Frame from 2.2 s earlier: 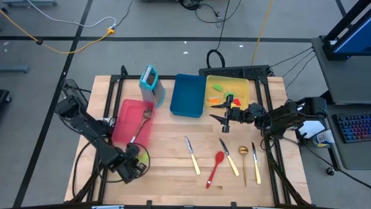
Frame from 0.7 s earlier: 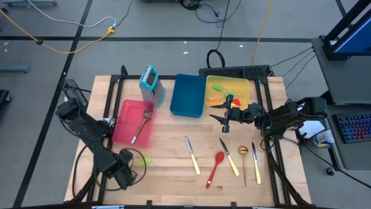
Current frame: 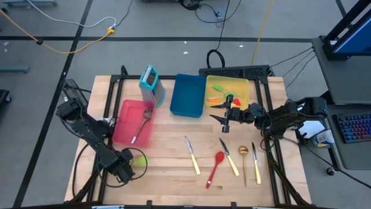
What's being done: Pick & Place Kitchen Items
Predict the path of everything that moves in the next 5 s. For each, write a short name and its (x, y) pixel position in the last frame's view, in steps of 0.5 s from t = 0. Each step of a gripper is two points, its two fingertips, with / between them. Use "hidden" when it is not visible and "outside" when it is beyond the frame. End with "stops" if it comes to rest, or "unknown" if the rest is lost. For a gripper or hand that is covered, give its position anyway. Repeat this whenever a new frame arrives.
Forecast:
green spoon: (133, 163) (131, 164) (130, 166) (135, 163) (143, 150) (142, 126) (141, 121) stops
robot's left gripper: (113, 164)/(116, 169) (117, 168)/(120, 173) (118, 168)/(121, 173) (126, 169)/(127, 170) (137, 154)/(138, 155) (133, 130)/(135, 131) (134, 127)/(136, 128) (136, 124)/(138, 126) (140, 119)/(145, 121) (158, 110)/(162, 115) (171, 117)/(173, 123)
robot's right gripper: (209, 114)/(211, 107) (210, 114)/(211, 107) (209, 114)/(211, 107) (210, 114)/(211, 106) (210, 114)/(211, 106) (210, 114)/(211, 106) (209, 115)/(210, 107) (208, 119)/(208, 112) (209, 137)/(210, 130) (207, 148)/(208, 141) (215, 155)/(217, 149)

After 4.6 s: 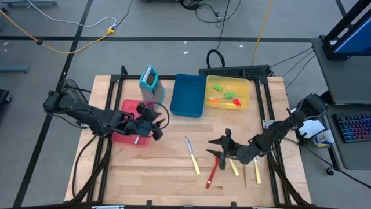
gold spoon: (244, 165) (244, 165) (244, 165) (244, 165) (245, 165) (243, 160) (231, 152) (212, 142) (203, 138) (203, 138) (197, 137)
robot's left gripper: (162, 113)/(166, 119) (171, 115)/(173, 121) (172, 116)/(174, 122) (172, 115)/(174, 121) (172, 115)/(174, 121) (172, 115)/(174, 121) (175, 119)/(177, 124) (194, 132)/(193, 138) (205, 136)/(204, 142) (203, 138)/(203, 138) (200, 140)/(200, 140)
robot's right gripper: (207, 150)/(209, 143) (218, 155)/(220, 149) (237, 163)/(241, 160) (244, 161)/(249, 159) (241, 158)/(246, 156) (243, 155)/(244, 155) (221, 146)/(222, 146) (204, 135)/(204, 134) (195, 130)/(196, 129) (195, 130)/(196, 129) (196, 135)/(197, 131)

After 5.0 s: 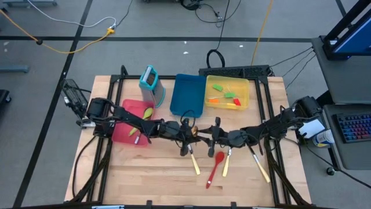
gold spoon: (197, 137) (158, 127) (134, 120) (135, 118) (133, 120) stops
robot's left gripper: (200, 140)/(200, 140) (176, 127)/(176, 128) (132, 113)/(133, 113) (133, 118)/(134, 118) (135, 118)/(137, 120) (138, 116)/(140, 118) (151, 114)/(152, 116) (158, 123)/(159, 124) (170, 138)/(170, 139) (170, 142)/(171, 143) (173, 142)/(174, 143)
robot's right gripper: (196, 135)/(197, 131) (200, 144)/(201, 137) (200, 143)/(201, 137) (200, 143)/(201, 137) (200, 143)/(201, 137) (200, 143)/(201, 137) (200, 143)/(201, 137) (200, 143)/(201, 137) (199, 143)/(201, 137) (199, 146)/(199, 140) (206, 165)/(203, 157)

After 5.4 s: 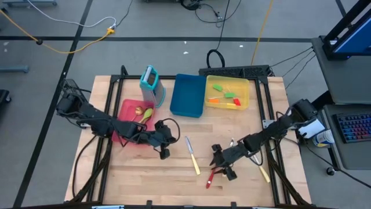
red spoon: (215, 168) (215, 169) (212, 164) (206, 151) (202, 134) (197, 124) (196, 124) (194, 124) (191, 125) (185, 126) (170, 128)
robot's left gripper: (176, 140)/(177, 141) (178, 135)/(178, 136) (181, 135)/(181, 137) (185, 138)/(185, 140) (186, 129)/(186, 132) (188, 118)/(188, 124) (188, 119)/(188, 124) (188, 122)/(188, 126) (188, 123)/(188, 126) (182, 127)/(183, 130) (167, 128)/(169, 132)
robot's right gripper: (214, 174)/(210, 166) (214, 172)/(211, 167) (211, 166)/(210, 165) (204, 153)/(204, 152) (199, 131)/(199, 130) (195, 124)/(195, 123) (194, 123)/(194, 122) (194, 123)/(194, 122) (194, 124)/(194, 122) (194, 125)/(194, 120) (194, 132)/(194, 125)

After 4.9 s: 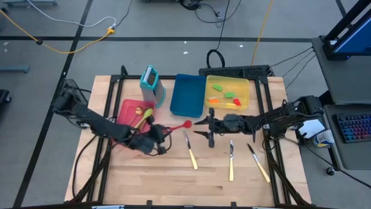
red spoon: (174, 128) (152, 127) (145, 124) (138, 120) (136, 119) (136, 119) (137, 118) (138, 117) (139, 116) (137, 122) (137, 121)
robot's left gripper: (172, 128)/(173, 131) (149, 127)/(151, 131) (137, 118)/(139, 121) (129, 115)/(132, 117) (130, 120)/(133, 122) (130, 120)/(132, 122) (130, 120)/(132, 122) (130, 120)/(132, 123) (131, 117)/(133, 120) (134, 120)/(137, 122) (131, 122)/(134, 124)

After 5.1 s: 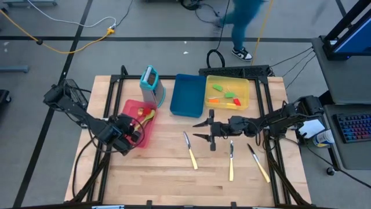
cream-handled knife: (231, 161) (231, 161) (231, 161) (231, 161) (231, 161) (231, 161) (232, 161) (232, 160) (223, 153) (203, 134) (192, 110)
robot's left gripper: (132, 123)/(135, 125) (134, 121)/(140, 125) (156, 126)/(159, 132) (157, 120)/(161, 125) (160, 113)/(164, 119) (161, 107)/(166, 112) (162, 106)/(166, 111) (162, 106)/(166, 111) (162, 107)/(166, 111) (164, 112)/(168, 117) (165, 117)/(168, 122)
robot's right gripper: (193, 133)/(193, 126) (194, 140)/(193, 133) (196, 148)/(195, 138) (199, 156)/(199, 146) (195, 167)/(196, 158) (224, 171)/(230, 166) (229, 170)/(236, 166) (233, 164)/(236, 162) (230, 158)/(231, 157) (207, 141)/(208, 140) (193, 110)/(194, 108)

